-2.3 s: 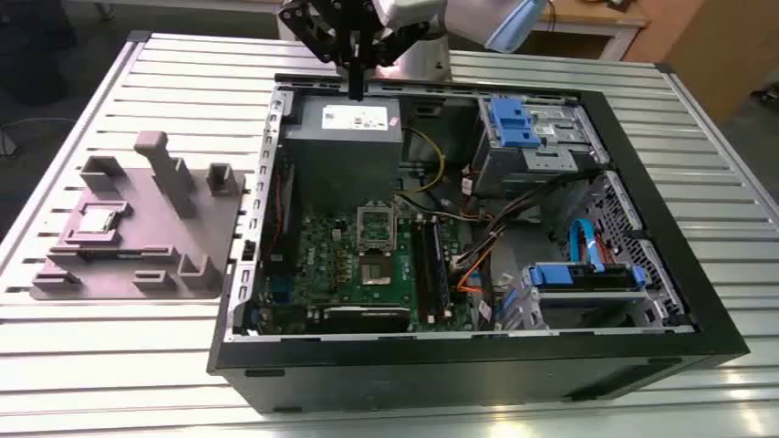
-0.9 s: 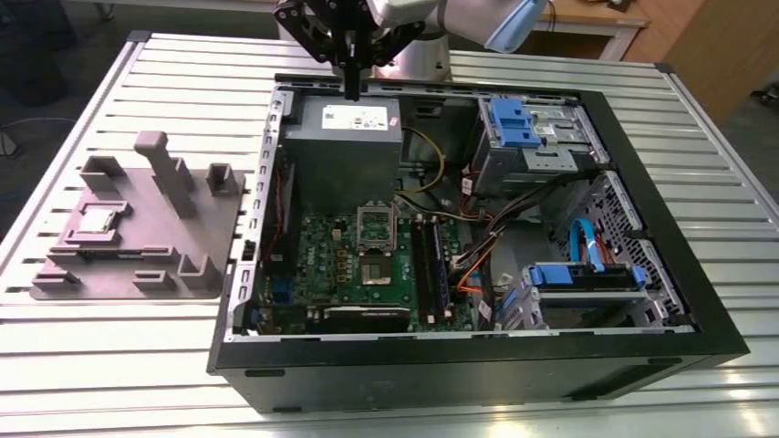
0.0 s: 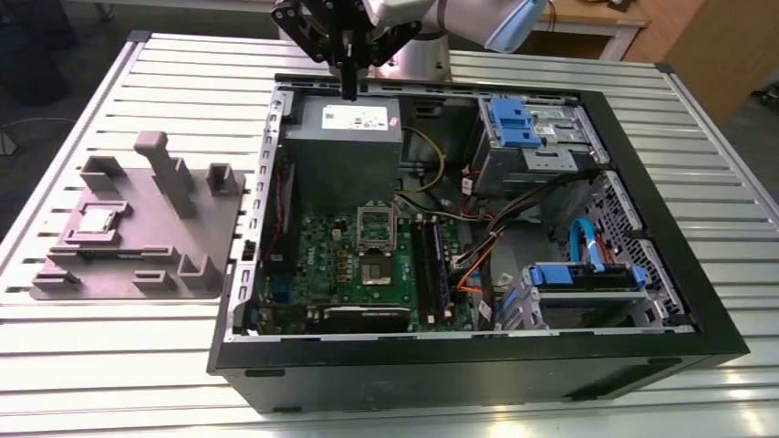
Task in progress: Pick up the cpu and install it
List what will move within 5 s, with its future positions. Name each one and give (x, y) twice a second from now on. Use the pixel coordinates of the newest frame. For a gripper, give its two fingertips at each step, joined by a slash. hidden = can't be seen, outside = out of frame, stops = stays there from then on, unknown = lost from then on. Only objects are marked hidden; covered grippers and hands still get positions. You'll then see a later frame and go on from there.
gripper: (352, 100)/(351, 100) (351, 100)/(351, 100) (344, 101)/(344, 101) (344, 101)/(343, 101) (343, 101)/(343, 101) (339, 102)/(339, 102) (338, 102)/(338, 102) (332, 108)/(332, 108) stops

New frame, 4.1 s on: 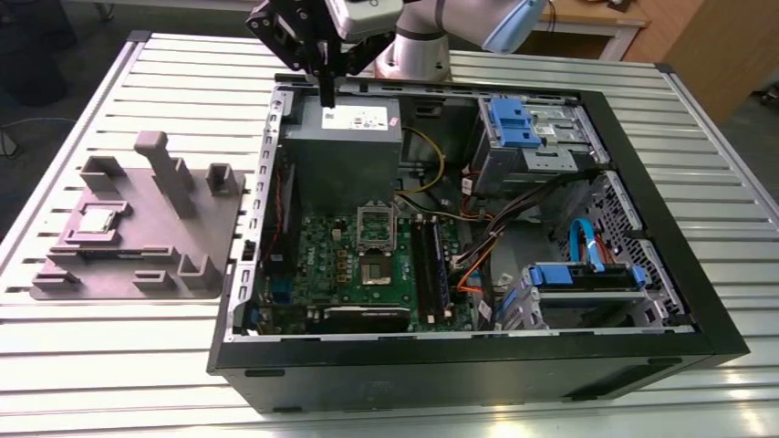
gripper: (331, 108)/(331, 108) (329, 108)/(329, 108) (327, 108)/(327, 108) (326, 108)/(326, 108) (321, 109)/(321, 109) (319, 111)/(319, 111) stops

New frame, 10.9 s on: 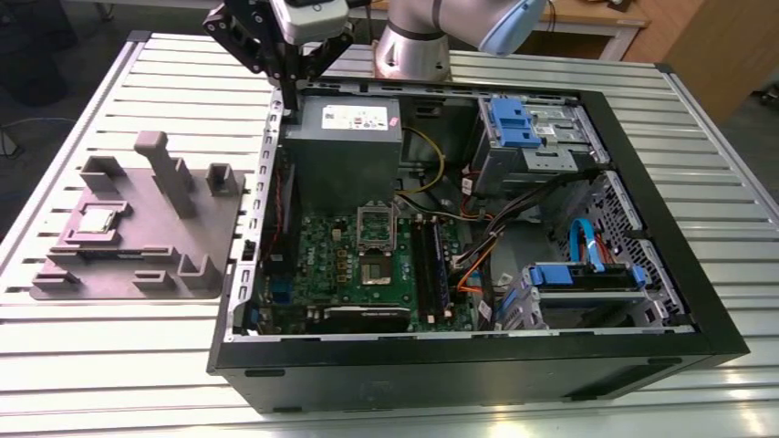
gripper: (296, 111)/(296, 111) (295, 111)/(295, 111) (294, 111)/(294, 111) (293, 111)/(293, 111) (292, 111)/(292, 111) (285, 111)/(284, 111) stops

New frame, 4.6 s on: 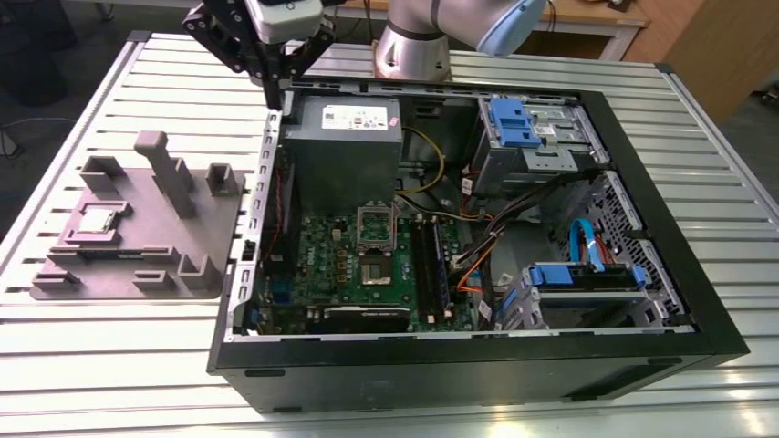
gripper: (279, 111)/(279, 111) (278, 111)/(278, 111) (277, 111)/(277, 111) (275, 111)/(275, 111) (274, 111)/(274, 111) (271, 112)/(270, 112) (265, 112)/(265, 112) (261, 112)/(261, 112) (257, 112)/(256, 112) stops

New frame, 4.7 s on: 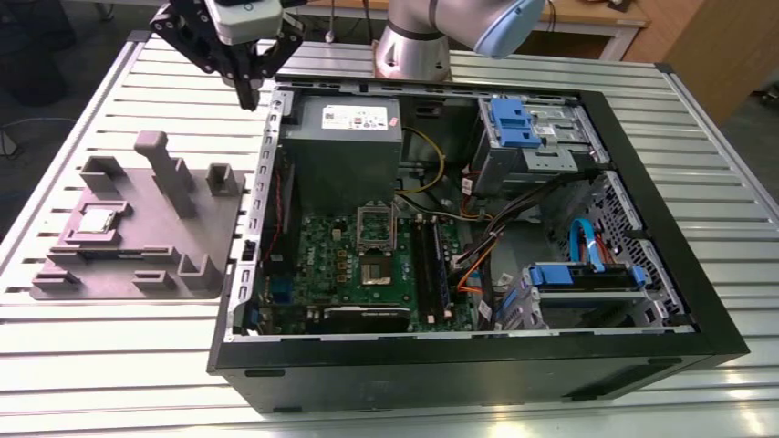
gripper: (254, 112)/(254, 112) (251, 113)/(251, 113) (246, 114)/(246, 114) (240, 114)/(240, 114) (240, 114)/(240, 114) (239, 114)/(239, 114) (237, 114)/(237, 114) (235, 118)/(235, 118) stops

